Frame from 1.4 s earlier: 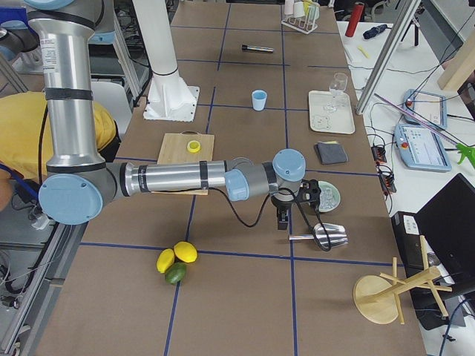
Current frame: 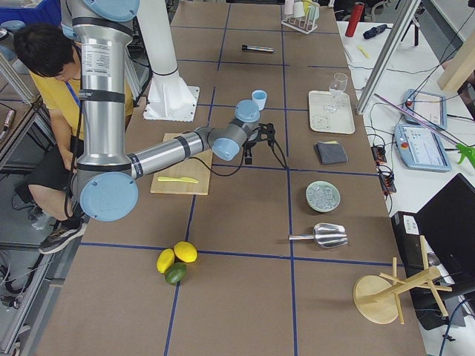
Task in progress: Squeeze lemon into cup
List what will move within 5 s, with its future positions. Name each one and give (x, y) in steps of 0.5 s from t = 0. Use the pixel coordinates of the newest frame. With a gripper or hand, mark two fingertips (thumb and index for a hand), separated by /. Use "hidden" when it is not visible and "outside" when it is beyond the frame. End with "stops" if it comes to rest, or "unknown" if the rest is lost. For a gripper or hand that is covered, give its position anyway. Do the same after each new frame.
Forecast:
hand on the left: (75, 166)/(73, 173) (76, 150)/(77, 160) (77, 135)/(82, 146) (77, 125)/(85, 138) (74, 159)/(78, 165) (72, 166)/(70, 171) (69, 160)/(61, 167) (69, 141)/(70, 148) (68, 121)/(79, 128) (69, 110)/(84, 117) (70, 114)/(84, 121)
hand on the right: outside outside outside outside outside outside (72, 140)/(64, 151) (71, 127)/(60, 136) (70, 114)/(57, 120) (70, 108)/(56, 112) (72, 112)/(59, 117)
robot's right gripper: (241, 139)/(241, 157) (216, 126)/(215, 142) (206, 123)/(205, 139) (202, 128)/(202, 143) (197, 133)/(197, 147) (196, 137)/(196, 150) (196, 140)/(196, 149) (196, 141)/(196, 149) (196, 140)/(196, 151) stops

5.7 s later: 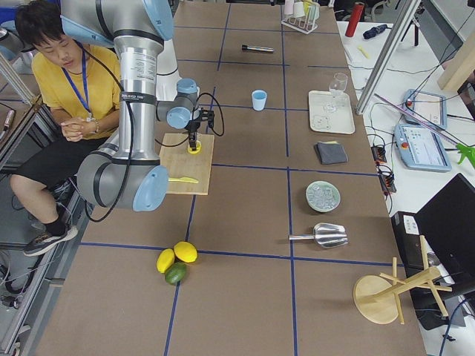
lemon slice: (194, 145) (195, 145) (196, 144) (197, 143) (198, 142) (205, 130) (225, 110) (245, 90) (257, 83) (258, 87) (259, 91)
hand on the left: (73, 121)/(82, 127) (78, 137)/(81, 146) (84, 154)/(79, 164) (88, 152)/(85, 160) (91, 150)/(90, 157) outside outside (105, 134)/(115, 142) (106, 134)/(116, 142) (106, 131)/(116, 138) (105, 128)/(117, 134)
hand on the right: (74, 119)/(62, 124) (78, 135)/(68, 143) (82, 150)/(73, 163) outside outside outside outside (106, 133)/(95, 142) (107, 133)/(95, 142) (106, 129)/(94, 142) (105, 126)/(93, 143)
robot's right gripper: (194, 141)/(194, 149) (195, 142)/(194, 144) (195, 140)/(195, 142) (197, 139)/(196, 141) (198, 138)/(197, 140) (197, 131)/(197, 133) (211, 108)/(211, 110) (241, 86)/(241, 88) (261, 79)/(260, 81) (262, 85)/(261, 86) (258, 87)/(258, 89)

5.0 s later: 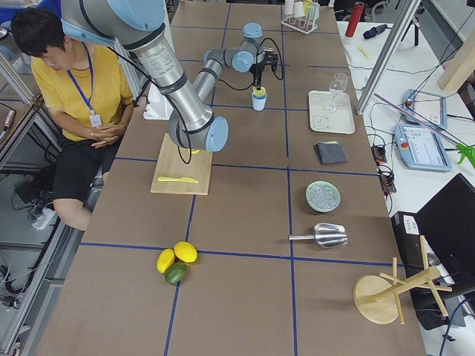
hand on the right: (105, 125)/(93, 143) (109, 125)/(99, 135) (110, 125)/(99, 136) (110, 125)/(98, 137) (110, 125)/(97, 139) (111, 127)/(99, 137) (111, 128)/(99, 137) (111, 129)/(99, 137) (111, 129)/(99, 137) (108, 123)/(96, 130) (106, 119)/(95, 125)
robot's left gripper: outside/(270, 3) outside/(269, 3) outside/(268, 3) outside/(269, 4) (270, 18)/(266, 23) (268, 35)/(265, 42) (267, 44)/(264, 51) (266, 48)/(264, 52) (267, 48)/(266, 50) (271, 46)/(270, 48) (270, 57)/(267, 59)
robot's right gripper: (258, 88)/(258, 89) (259, 90)/(258, 92) (259, 90)/(259, 93) (262, 85)/(260, 92) (268, 92)/(267, 107) (274, 119)/(275, 135) (274, 125)/(276, 141) stops

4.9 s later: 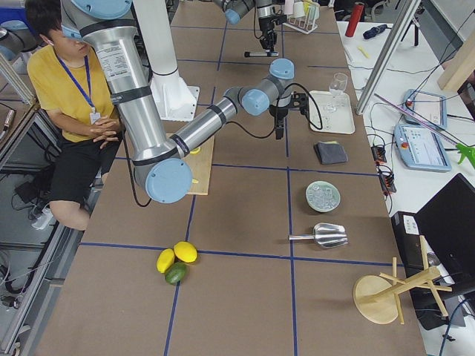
metal muddler with black tip: (261, 54) (266, 56) (272, 57) hidden hidden hidden hidden hidden hidden (289, 56) (284, 51)
hand on the right: (105, 118)/(94, 124) (107, 123)/(97, 130) (109, 128)/(99, 136) stops
robot's left gripper: (271, 54)/(269, 55) (276, 55)/(273, 57) (281, 50)/(277, 51) (275, 59)/(272, 61) (274, 66)/(271, 68) (275, 75)/(271, 77) (272, 79)/(269, 81) (273, 62)/(270, 64) (283, 50)/(280, 53) (296, 51)/(294, 54) (298, 46)/(296, 49)

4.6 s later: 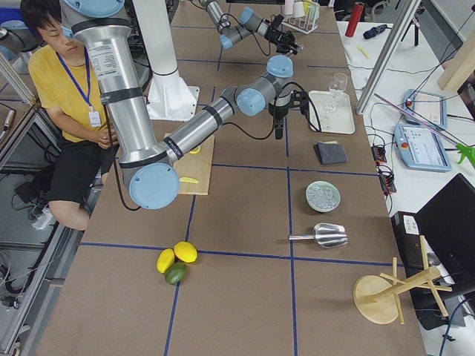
metal muddler with black tip: (289, 56) (282, 50) (275, 45) (269, 44) (264, 43) (258, 42) (258, 45) stops
robot's left gripper: (298, 50)/(296, 53) (297, 46)/(295, 50) (285, 45)/(283, 48) (270, 42)/(269, 44) (266, 42)/(266, 44) (266, 43)/(266, 45) (265, 45)/(265, 47) (265, 41)/(264, 48) (268, 32)/(265, 39) (275, 8)/(270, 14) outside
robot's right gripper: (277, 121)/(278, 138) (278, 122)/(279, 139) (278, 122)/(279, 140) (278, 122)/(279, 140) (278, 122)/(279, 140) (278, 122)/(279, 140) (278, 122)/(279, 140) (278, 123)/(279, 140) (284, 134)/(285, 152) (291, 161)/(295, 180) (292, 189)/(296, 212)

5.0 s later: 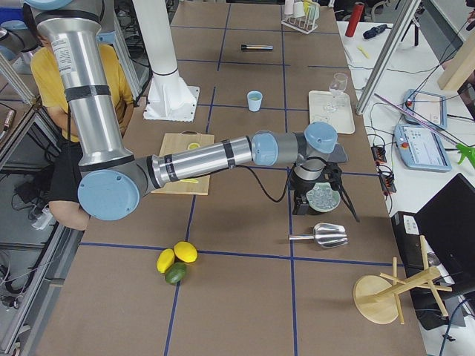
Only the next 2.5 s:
robot's right gripper: (291, 190)/(295, 213) (286, 199)/(289, 222) (278, 209)/(280, 232) (269, 213)/(270, 237) (267, 213)/(266, 237) (266, 211)/(266, 235)

